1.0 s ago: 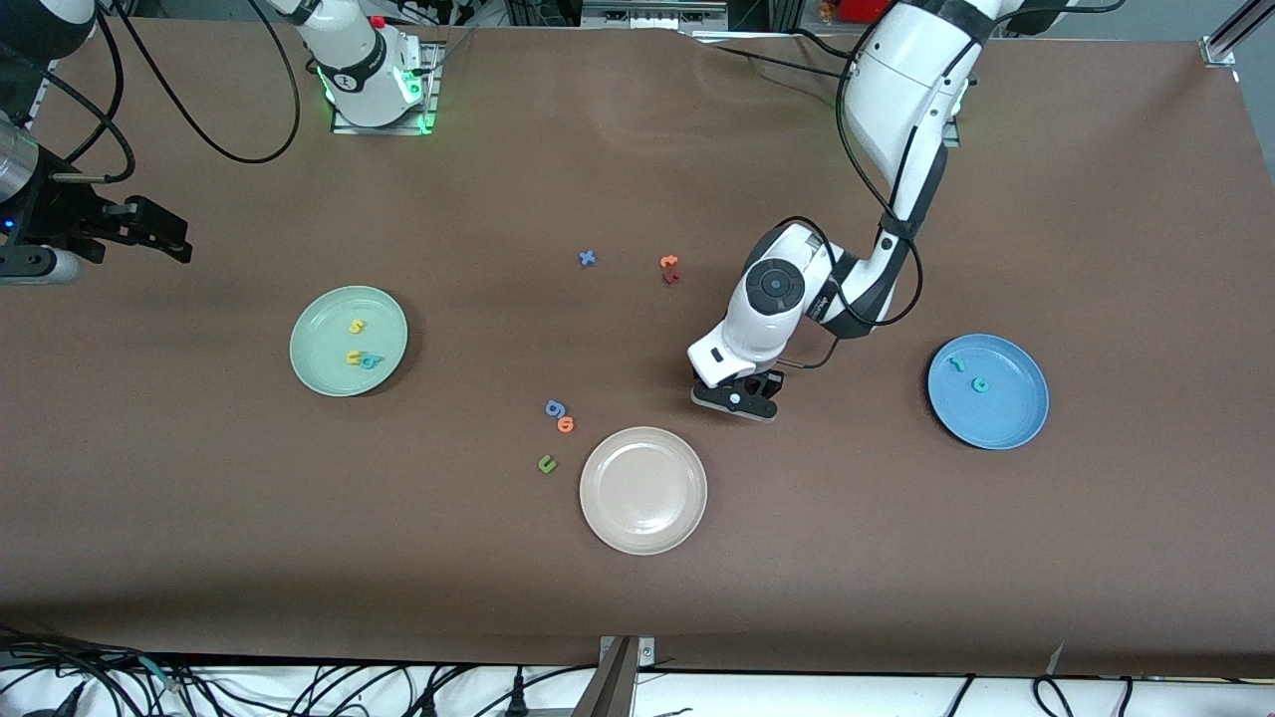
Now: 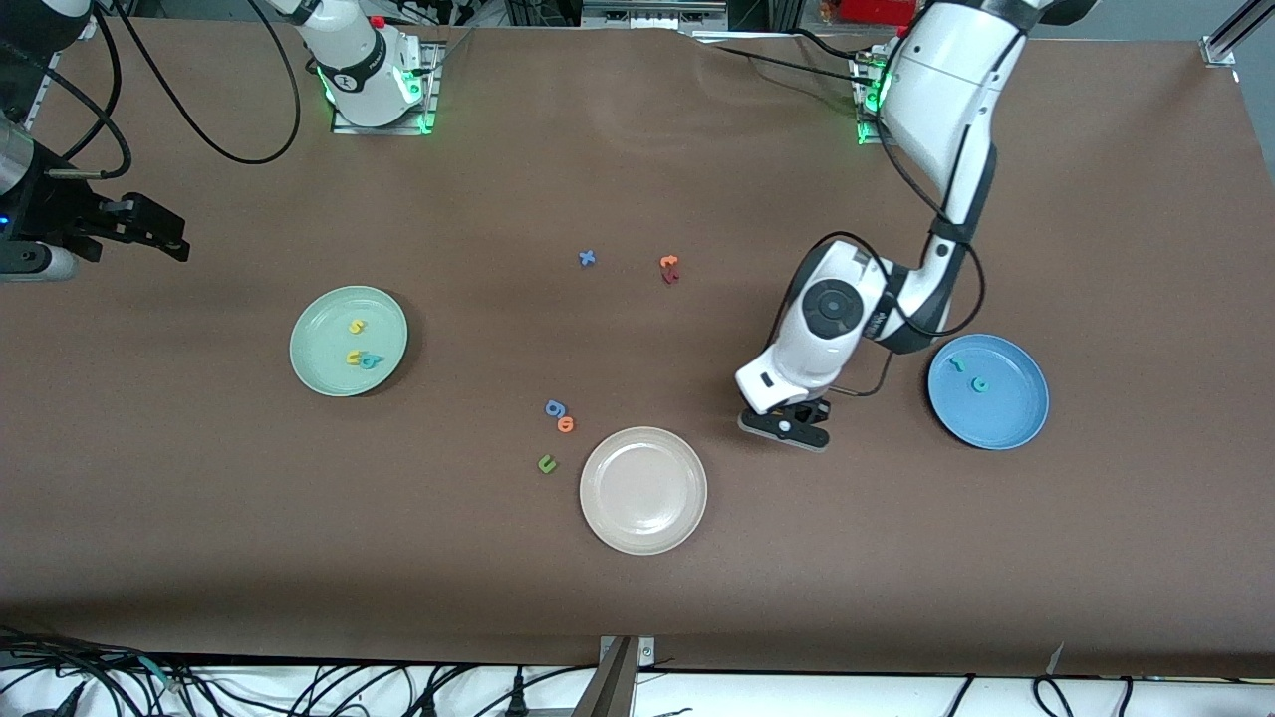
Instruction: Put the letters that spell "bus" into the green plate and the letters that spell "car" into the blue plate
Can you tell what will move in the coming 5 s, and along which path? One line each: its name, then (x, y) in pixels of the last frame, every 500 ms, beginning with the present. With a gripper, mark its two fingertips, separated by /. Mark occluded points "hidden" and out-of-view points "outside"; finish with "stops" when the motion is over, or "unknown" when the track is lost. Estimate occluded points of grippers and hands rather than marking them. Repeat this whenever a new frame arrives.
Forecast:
robot's left gripper: (767, 416)/(782, 421) (869, 404)/(884, 411) (923, 387)/(937, 395) (964, 382)/(978, 391) (960, 376)/(977, 387) (956, 382)/(1004, 411) (1001, 369)/(1057, 403) (1031, 349)/(1097, 381) (1046, 341)/(1120, 369) (1049, 322)/(1127, 344) (1047, 311)/(1126, 331)

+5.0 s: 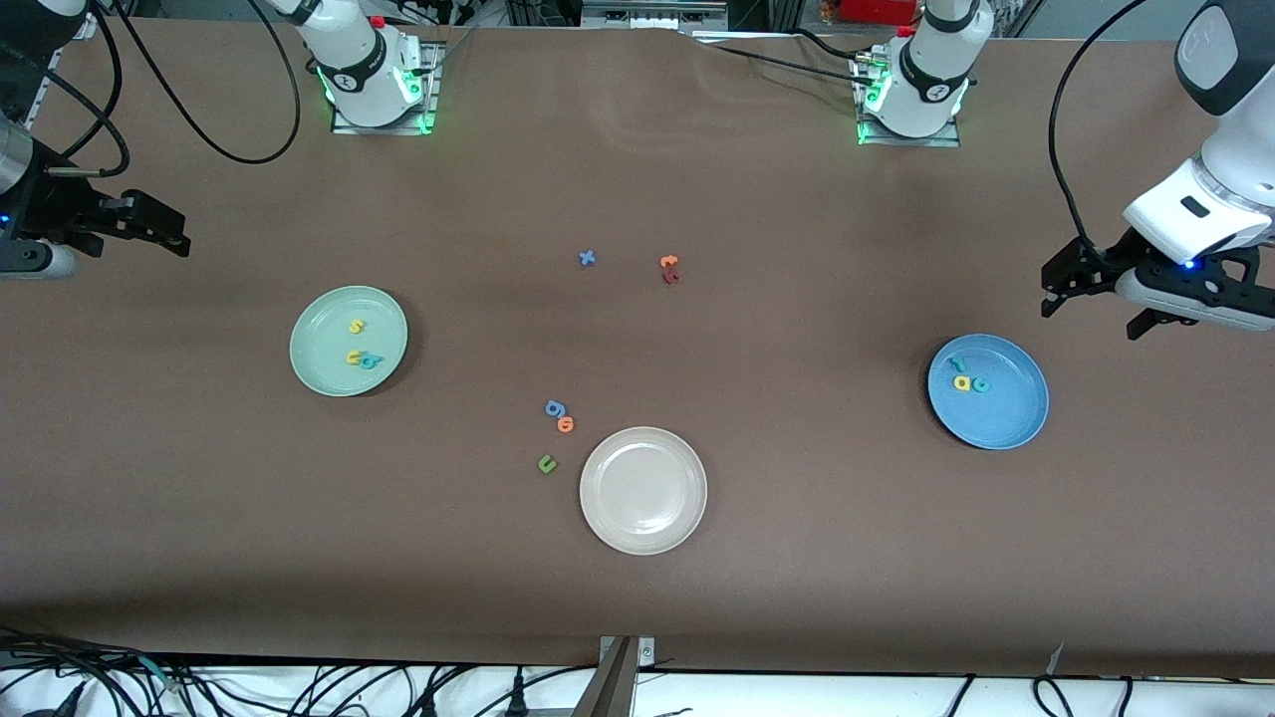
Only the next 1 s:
robot's left gripper: (1047, 311)/(1126, 331) (1061, 302)/(1138, 309) (1065, 276)/(1143, 278)

